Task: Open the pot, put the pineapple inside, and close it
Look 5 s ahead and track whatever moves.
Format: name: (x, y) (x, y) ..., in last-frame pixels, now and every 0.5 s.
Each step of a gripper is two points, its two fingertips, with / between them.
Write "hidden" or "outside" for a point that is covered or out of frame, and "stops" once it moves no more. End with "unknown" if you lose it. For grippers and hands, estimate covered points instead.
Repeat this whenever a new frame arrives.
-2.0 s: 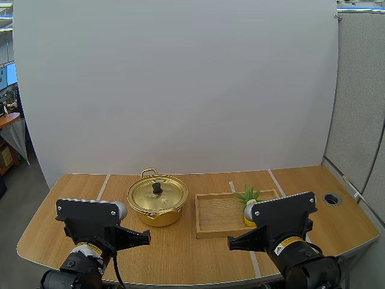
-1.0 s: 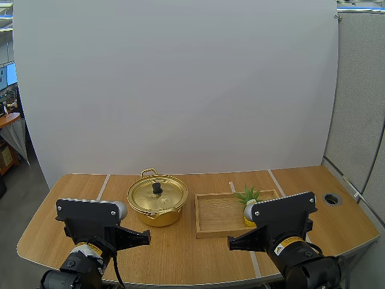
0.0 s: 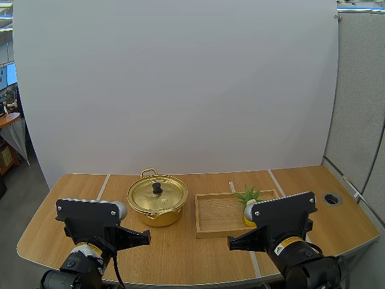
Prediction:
robot's left gripper: (119, 212)/(119, 212) (119, 211)/(119, 211) (102, 159)/(102, 159) (87, 148)/(87, 148) (91, 157)/(91, 157) (109, 156)/(112, 156) (95, 151)/(130, 159) (134, 155)/(159, 172) (141, 156)/(162, 170) (153, 168)/(172, 180) (154, 176)/(171, 188)
robot's right gripper: (261, 221)/(261, 221) (261, 221)/(261, 221) (267, 183)/(267, 183) (270, 186)/(270, 186) (265, 185)/(265, 185) (262, 195)/(265, 195) (246, 197)/(281, 193) (245, 197)/(282, 193) (243, 197)/(279, 194) stops

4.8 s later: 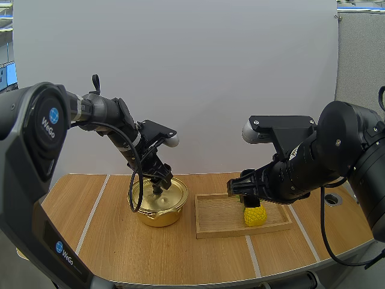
gold pot lid with black knob: (158, 193) (158, 193) (158, 193) (158, 166) (134, 49) hidden hidden hidden hidden hidden hidden
robot's left gripper: (154, 173)/(172, 185) (154, 179)/(171, 191) (158, 183)/(166, 188) (158, 154)/(165, 158) (121, 10)/(132, 16) outside stops
robot's right gripper: (242, 197)/(278, 194) (242, 197)/(278, 194) (242, 197)/(278, 194) (242, 197)/(278, 194) (242, 197)/(278, 194) (243, 197)/(279, 194) (249, 205)/(282, 200) (242, 205)/(272, 202) (245, 205)/(273, 204) (244, 210)/(271, 209) (244, 216)/(270, 215)

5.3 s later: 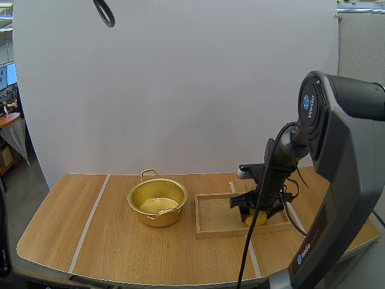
toy pineapple: (253, 208) (253, 208) (217, 171) (174, 163) (160, 176) (160, 189) (159, 198) (158, 202) stops
robot's right gripper: (244, 221)/(269, 219) (245, 221)/(267, 220) (204, 173)/(226, 169) (162, 172)/(184, 166) (150, 195)/(170, 187) (154, 205)/(172, 197) (153, 209)/(171, 200) (152, 210)/(173, 201) (152, 175)/(176, 164) (171, 184)/(199, 170) (202, 218)/(231, 198)

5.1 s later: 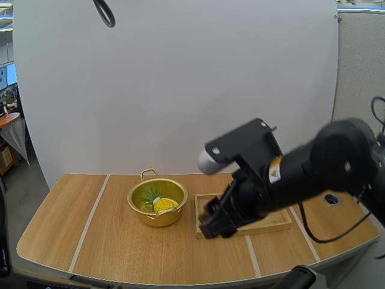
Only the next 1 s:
robot's right gripper: (207, 223)/(235, 202) (219, 224)/(234, 213) (225, 214)/(225, 214)

